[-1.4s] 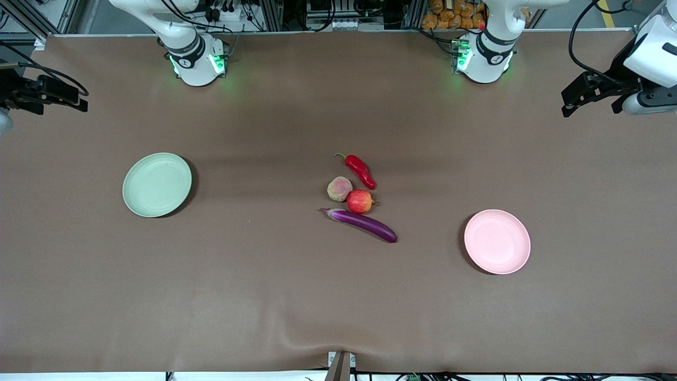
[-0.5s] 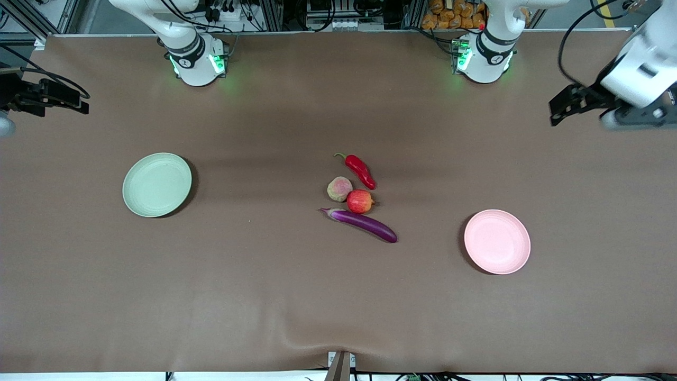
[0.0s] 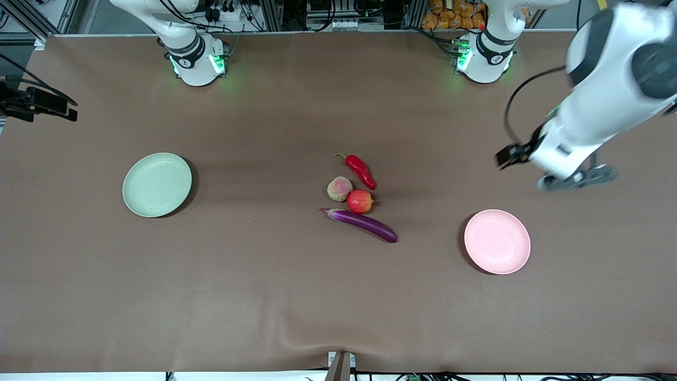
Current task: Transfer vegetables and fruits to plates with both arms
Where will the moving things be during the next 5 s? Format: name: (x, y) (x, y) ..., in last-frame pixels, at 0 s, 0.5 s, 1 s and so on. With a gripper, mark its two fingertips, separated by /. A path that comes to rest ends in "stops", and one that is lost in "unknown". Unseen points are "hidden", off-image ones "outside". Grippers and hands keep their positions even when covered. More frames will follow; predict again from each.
purple eggplant: (362, 224) (362, 224) (362, 224) (362, 224) (363, 224) (372, 240) (438, 262) (480, 221) (501, 216) (505, 221) (509, 223)
robot's left gripper: (500, 168)/(538, 161) (429, 211)/(456, 193) (387, 220)/(405, 197) (369, 226)/(381, 206) (367, 230)/(376, 215) (375, 247)/(382, 237) (448, 273)/(456, 263) (485, 241)/(496, 235) (501, 227)/(513, 226) (505, 232)/(517, 231) (498, 242)/(526, 239)
robot's right gripper: (36, 118)/(76, 117) (47, 128)/(86, 127) (56, 133)/(94, 132) (60, 136)/(97, 135) (62, 136)/(98, 135) (68, 136)/(104, 136) (109, 151)/(140, 157) (193, 153)/(221, 170) (270, 158)/(292, 180) (310, 172)/(326, 195) (323, 177)/(337, 200)

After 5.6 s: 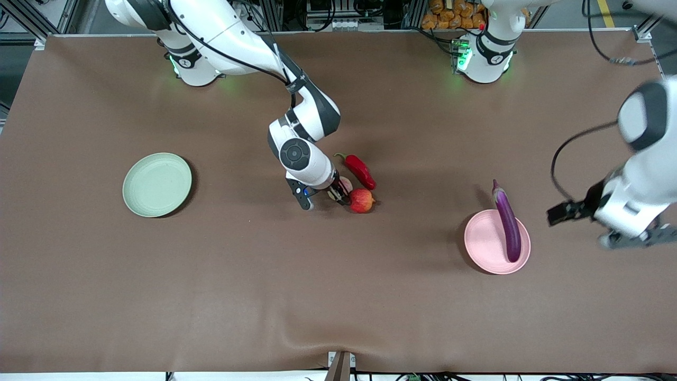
pink-green peach: (340, 188) (324, 187) (253, 165) (189, 165) (155, 165) (149, 165) (149, 166) hidden hidden hidden (150, 167)
red chili pepper: (359, 170) (359, 170) (359, 170) (359, 170) (359, 170) (359, 170) (362, 171) (373, 171) (384, 172) (435, 193) (506, 226)
robot's left gripper: (551, 223)/(588, 218) (564, 168)/(607, 164) (550, 144)/(593, 141) (546, 144)/(588, 141) (458, 143)/(494, 136) (366, 156)/(393, 143) (349, 173)/(372, 160) (348, 175)/(360, 167) (361, 174)/(369, 168) (444, 198)/(455, 193) (498, 227)/(508, 224)
robot's right gripper: (332, 178)/(344, 198) (319, 180)/(329, 197) (242, 160)/(261, 174) (167, 160)/(187, 167) (143, 165)/(160, 168) (136, 166)/(153, 170) (128, 162)/(152, 166) (148, 155)/(172, 165) (192, 152)/(214, 166) (248, 155)/(266, 175) (317, 160)/(329, 186)

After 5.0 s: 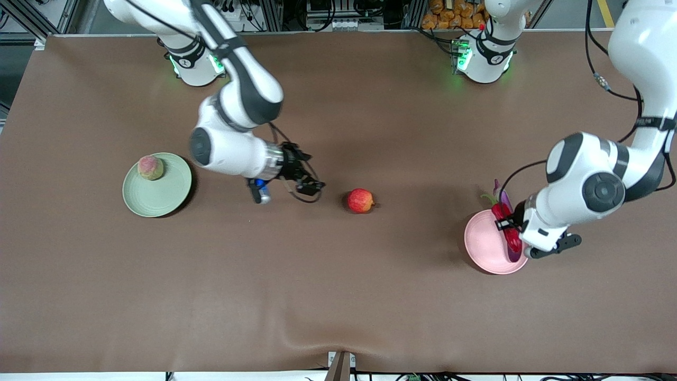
red chili pepper: (507, 225) (498, 237) stops
red pomegranate: (361, 201) (361, 201) (361, 201) (362, 199) (355, 199) (292, 175) (204, 162) (173, 165) (165, 168) (169, 170) (172, 173)
robot's left gripper: (498, 226)/(508, 223) (495, 239)/(512, 234) (512, 242)/(544, 232) (543, 200)/(583, 187) (551, 177)/(595, 169) (571, 154)/(616, 147) (566, 128)/(609, 122) stops
robot's right gripper: (312, 159)/(325, 185) (340, 178)/(349, 203) (350, 181)/(358, 205) (355, 187)/(362, 207) (350, 189)/(357, 208) (280, 166)/(295, 184) (186, 159)/(208, 167) (147, 163)/(165, 169) (150, 165)/(170, 172) (139, 160)/(164, 167) (104, 160)/(132, 165)

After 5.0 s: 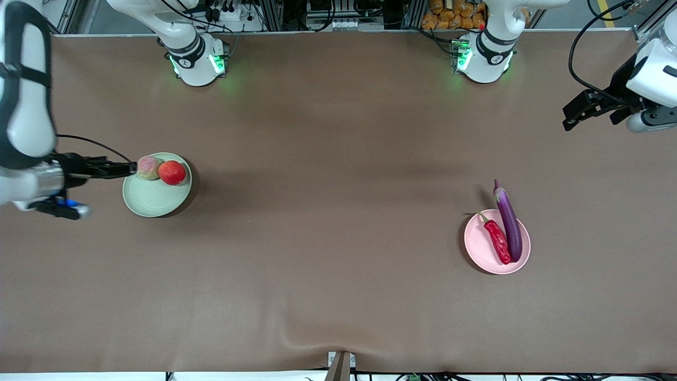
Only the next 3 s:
robot's left gripper: (566, 127)/(609, 121) (579, 123)/(622, 115) (581, 117)/(624, 109) (576, 117)/(619, 110) (575, 118)/(618, 113) (576, 117)/(620, 117) (573, 120)/(618, 121)
robot's right gripper: (108, 160)/(136, 165) (67, 148)/(101, 148) (36, 115)/(78, 111) (48, 114)/(88, 109) (13, 114)/(61, 102) (14, 110)/(59, 97) (23, 104)/(66, 96)

